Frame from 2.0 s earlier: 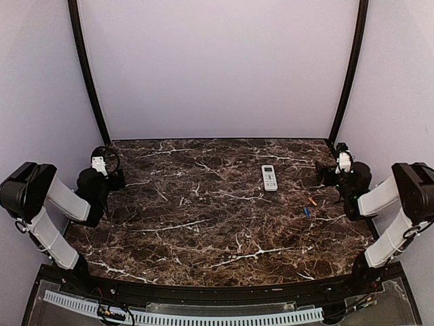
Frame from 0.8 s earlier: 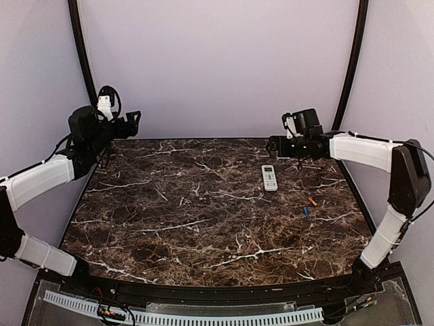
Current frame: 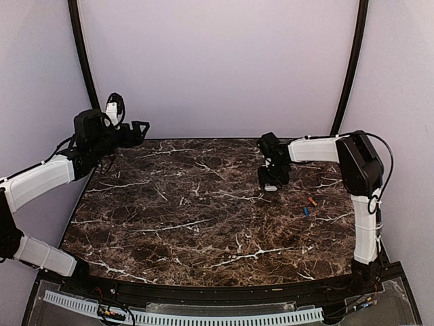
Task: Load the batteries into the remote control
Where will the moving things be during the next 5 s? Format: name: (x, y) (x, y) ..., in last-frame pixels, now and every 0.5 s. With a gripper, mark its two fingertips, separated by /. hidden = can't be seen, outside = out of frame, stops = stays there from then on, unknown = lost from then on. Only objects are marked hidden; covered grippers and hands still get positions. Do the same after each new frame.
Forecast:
white remote control: (269, 177) (262, 163) (234, 188) (226, 195) (226, 196) (229, 175) (227, 153) (228, 160) (227, 163) stops
small white battery cover: hidden hidden hidden hidden hidden hidden (235, 143) (234, 149) (233, 152) stops
robot's left gripper: (130, 126)/(149, 125) (157, 138)/(172, 153) (210, 169)/(208, 196) (217, 183)/(214, 198) (217, 187)/(216, 194) (219, 172)/(220, 180) (226, 167)/(226, 172) (226, 172)/(226, 177) (228, 171)/(229, 180) (229, 177)/(229, 185) (229, 179)/(229, 183)
robot's right gripper: (263, 184)/(277, 183) (259, 171)/(269, 169) (238, 199)/(246, 192) (228, 204)/(235, 196) (227, 205)/(233, 197) (236, 169)/(245, 144) (235, 169)/(238, 144) (229, 153)/(229, 147) (226, 161)/(226, 155) (228, 161)/(227, 155) (229, 163)/(230, 144)

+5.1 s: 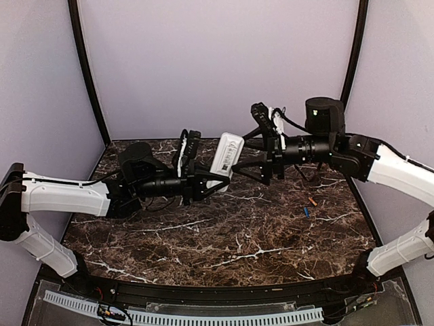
white remote control: (225, 162) (219, 171) (211, 173) (210, 174) (209, 175) (207, 177) (204, 175) (203, 172) (208, 178) (216, 192) (220, 203)
small white battery cover: (231, 151) (225, 162) (216, 164) (216, 164) (215, 165) (212, 168) hidden (310, 194) hidden hidden hidden
robot's left gripper: (228, 177)/(228, 180) (218, 184)/(221, 186) (212, 186)/(215, 187) (211, 186)/(215, 187) (211, 187)/(214, 188) (206, 190)/(209, 190) (204, 187)/(208, 187) (204, 186)/(208, 186) (213, 184)/(216, 186) (216, 203)/(218, 205) (217, 207)/(219, 208)
robot's right gripper: (233, 169)/(237, 144) (232, 187)/(239, 151) (216, 186)/(220, 152) (213, 183)/(217, 153) (214, 185)/(217, 159) (214, 187)/(216, 164) (220, 196)/(223, 174) (225, 178)/(232, 160) (239, 185)/(237, 147) (235, 201)/(220, 174) (228, 199)/(217, 184)

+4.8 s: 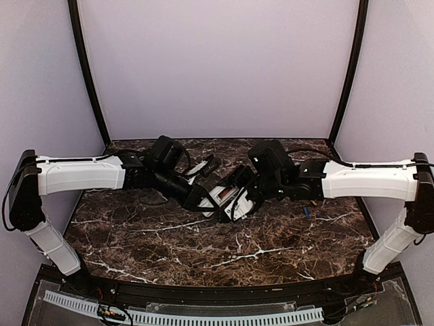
white remote control: (219, 199) (221, 210) (223, 221) (224, 231) stops
orange battery: (313, 201) (313, 201) (313, 201) (313, 201) (313, 201) (313, 201) (313, 201) (313, 201) (313, 201) (282, 198) (237, 215)
robot's left gripper: (215, 207)/(217, 209) (217, 207)/(219, 209) (198, 181)/(207, 183) (176, 166)/(187, 168) (173, 167)/(184, 169) (172, 167)/(182, 168) (171, 166)/(181, 168) (171, 165)/(181, 167) (171, 165)/(181, 167) (170, 165)/(181, 167) (167, 163)/(178, 165)
robot's right gripper: (232, 203)/(218, 184) (226, 197)/(217, 185) (232, 217)/(227, 201) (229, 241)/(230, 228) (225, 247)/(229, 225) (216, 206)/(227, 181) (303, 173)/(312, 170) (308, 201)/(315, 198) (311, 202)/(314, 201) (307, 202)/(308, 201) (235, 217)/(236, 215)

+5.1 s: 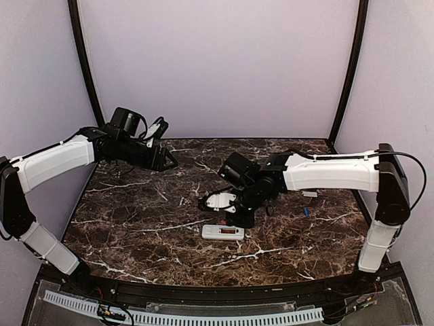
robot's right gripper: (229, 223)/(229, 222) (226, 227)/(226, 226) (226, 230)/(226, 228) (228, 231)/(228, 227) (228, 232)/(228, 226) (227, 230)/(227, 226) (229, 233)/(229, 227) (227, 228)/(227, 222) (273, 179)/(279, 176) (304, 209)/(311, 208) (306, 215)/(309, 214)

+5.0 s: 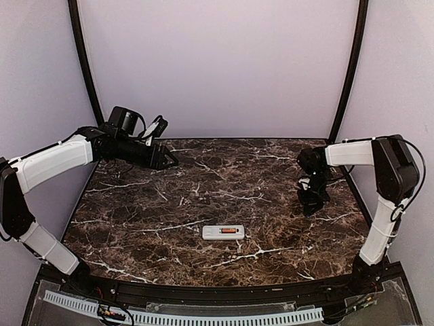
blue battery: hidden (296, 206) (244, 174) (214, 193) (208, 199) (206, 199) (204, 199) (203, 198) (202, 186) (201, 178) (201, 181)
robot's left gripper: (167, 162)/(177, 163) (168, 163)/(177, 165) (171, 159)/(176, 182) (204, 194)/(201, 210) (205, 191)/(203, 205) (204, 192)/(203, 202) (203, 194)/(202, 199) (202, 195)/(201, 198) (197, 184)/(197, 187) (198, 178)/(199, 182) (200, 181)/(201, 185)
robot's right gripper: (306, 215)/(309, 214) (297, 209)/(298, 209) (244, 178)/(245, 178) (216, 200)/(217, 200) (211, 206)/(211, 205) (207, 204)/(208, 203) (206, 203)/(207, 202) (205, 204)/(208, 200) (213, 166)/(220, 156) (217, 160)/(227, 154) (206, 173)/(212, 171)

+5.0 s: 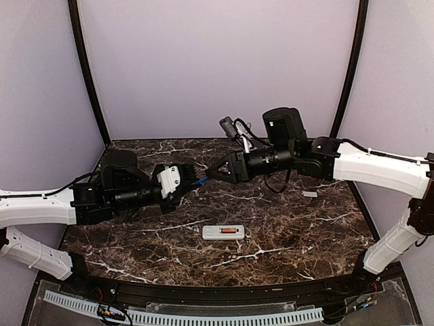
blue battery: (201, 181) (201, 184) (216, 198) (225, 223) (226, 229) (228, 231) stops
robot's left gripper: (200, 182)/(201, 185) (201, 183)/(202, 186) (203, 188)/(208, 219) (204, 215)/(206, 238) (205, 224)/(207, 245) (206, 228)/(207, 247) (207, 229)/(209, 246) (209, 230)/(210, 243) stops
robot's right gripper: (206, 174)/(212, 172) (205, 183)/(207, 183) (216, 194)/(217, 193) (228, 225)/(229, 225) (229, 226)/(230, 226) (230, 228)/(231, 228) (231, 229)/(232, 229) (229, 229)/(230, 229) (228, 230)/(233, 229) (228, 228)/(236, 226) (236, 227)/(244, 225)

